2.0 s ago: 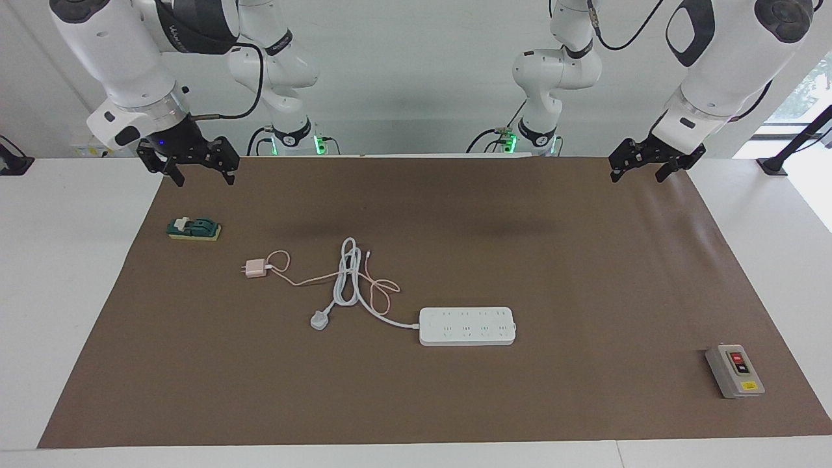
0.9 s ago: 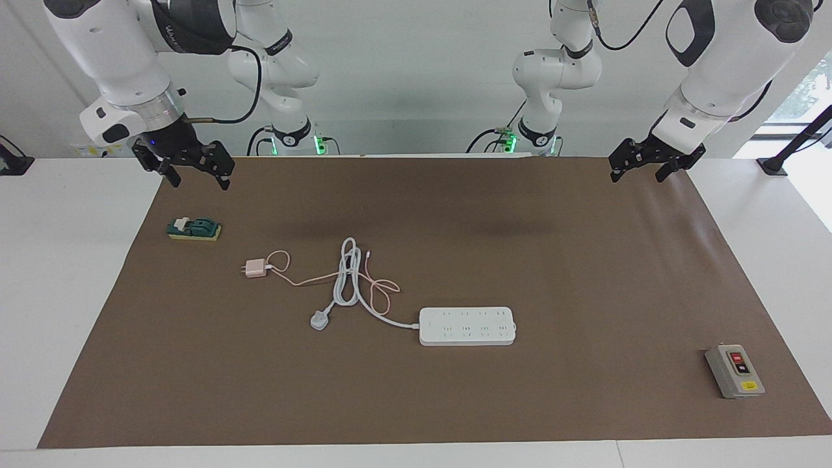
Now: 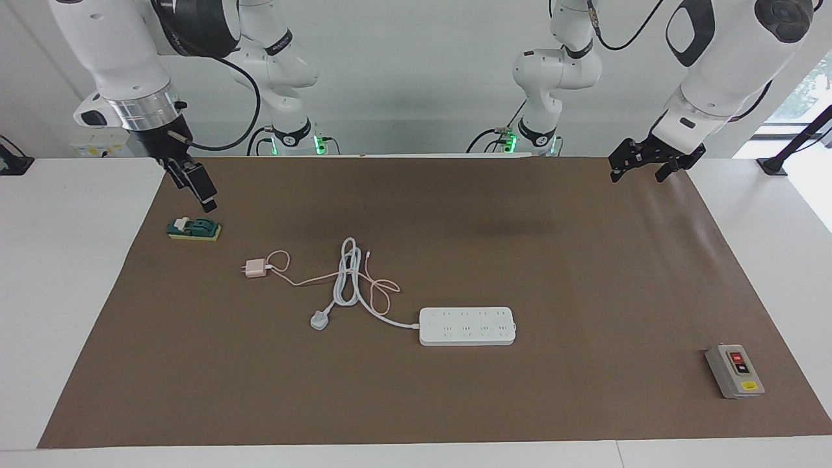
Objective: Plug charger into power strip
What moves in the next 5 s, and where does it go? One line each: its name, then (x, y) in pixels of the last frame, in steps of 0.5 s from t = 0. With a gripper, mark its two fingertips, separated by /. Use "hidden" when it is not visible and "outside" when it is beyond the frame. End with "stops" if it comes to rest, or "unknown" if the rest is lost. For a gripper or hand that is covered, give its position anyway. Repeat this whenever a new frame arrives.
robot's right gripper: (190, 187)/(211, 212) (200, 188)/(206, 219) (213, 204)/(217, 236) (216, 228)/(217, 263) (220, 242)/(215, 277) (234, 244)/(229, 278) (244, 245)/(239, 278) (247, 248)/(243, 279) (249, 251)/(246, 282) stops

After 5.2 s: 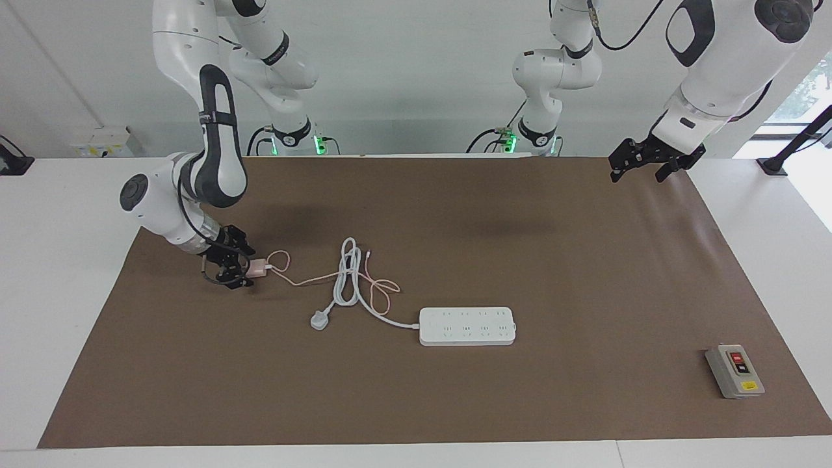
pink charger: (256, 268) (256, 268) (255, 267) (255, 267) (264, 269) (314, 263) (391, 244) (419, 239) (434, 250) (446, 258) (452, 254)
robot's left gripper: (616, 178)/(657, 177) (616, 178)/(657, 177) (616, 178)/(657, 177) (616, 178)/(657, 177) (616, 178)/(657, 177) (616, 178)/(657, 177) (608, 178)/(650, 178) (594, 177)/(630, 183) (575, 206)/(595, 220) (559, 242)/(564, 258) (539, 262)/(531, 276)
robot's right gripper: (252, 255)/(250, 284) (258, 261)/(256, 280) (258, 263)/(257, 278) (257, 263)/(256, 277) (276, 267)/(272, 283) (321, 259)/(317, 276) (393, 240)/(394, 257) (413, 236)/(413, 252) (442, 247)/(444, 263) (437, 256)/(437, 272) (450, 247)/(451, 263)

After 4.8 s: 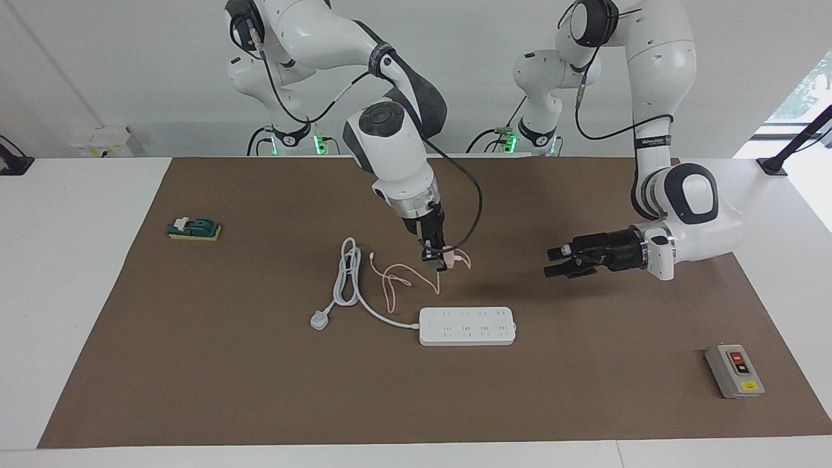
pink charger: (447, 257) (460, 250) (470, 242) stops
robot's left gripper: (549, 256)/(545, 272) (525, 271)/(513, 283) (507, 256)/(495, 272) (477, 233)/(468, 257) (482, 226)/(473, 252) (485, 236)/(479, 261) (484, 237)/(479, 258) (484, 236)/(479, 257) (484, 236)/(479, 255) (482, 242)/(479, 256) (475, 244)/(473, 253)
robot's right gripper: (443, 252)/(443, 268) (460, 240)/(461, 256) (464, 238)/(465, 254) stops

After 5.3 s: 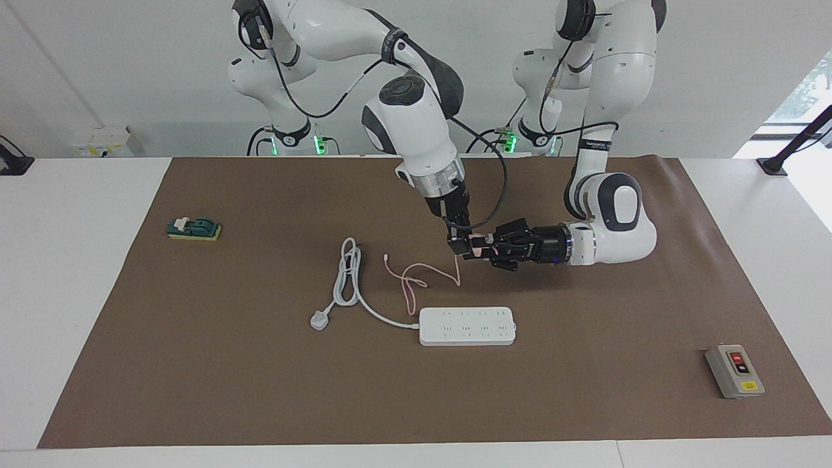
pink charger: (473, 244) (472, 243) (470, 241) (485, 242) (504, 248) (510, 259) (514, 270) (479, 253) (477, 252) (493, 282) (511, 317)
robot's left gripper: (475, 244)/(473, 253) (474, 243)/(472, 253) (470, 239)/(469, 249) (484, 233)/(488, 244) (504, 241)/(512, 252) (492, 252)/(500, 263) (513, 265)/(519, 277) (473, 247)/(483, 257) (484, 256)/(495, 265) (515, 296)/(523, 306) (512, 316)/(518, 327)
robot's right gripper: (469, 241)/(469, 257) (468, 241)/(468, 257) (464, 231)/(462, 263) (428, 232)/(430, 266) (364, 229)/(377, 261) (283, 226)/(313, 244) (242, 209)/(284, 217) (228, 198)/(272, 201) (211, 188)/(254, 190) (209, 173)/(253, 175) (207, 173)/(251, 175)

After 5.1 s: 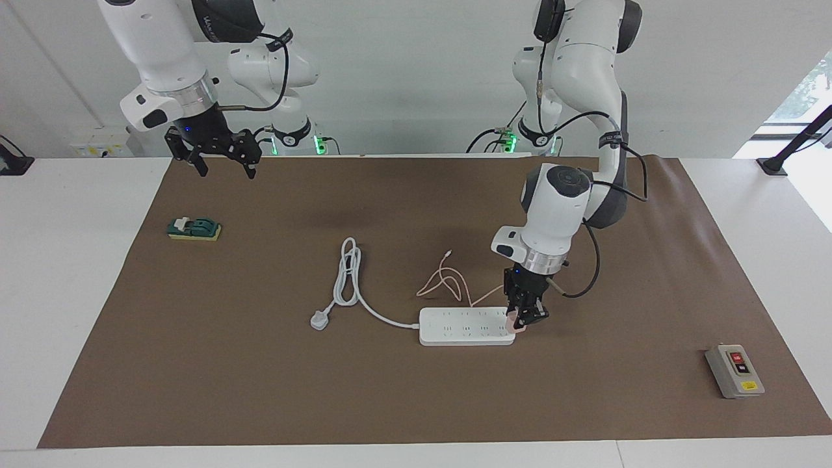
pink charger: (514, 321) (508, 314) (503, 308) (497, 302) (495, 300) (499, 303) (504, 308) (506, 311) (505, 310) (502, 308) (500, 306)
robot's left gripper: (512, 316)/(518, 326) (507, 308)/(513, 319) (500, 302)/(507, 313) (499, 296)/(505, 307) (494, 295)/(500, 306) (497, 298)/(503, 309) (503, 302)/(509, 313) (506, 307)/(512, 317) (504, 306)/(510, 317) stops

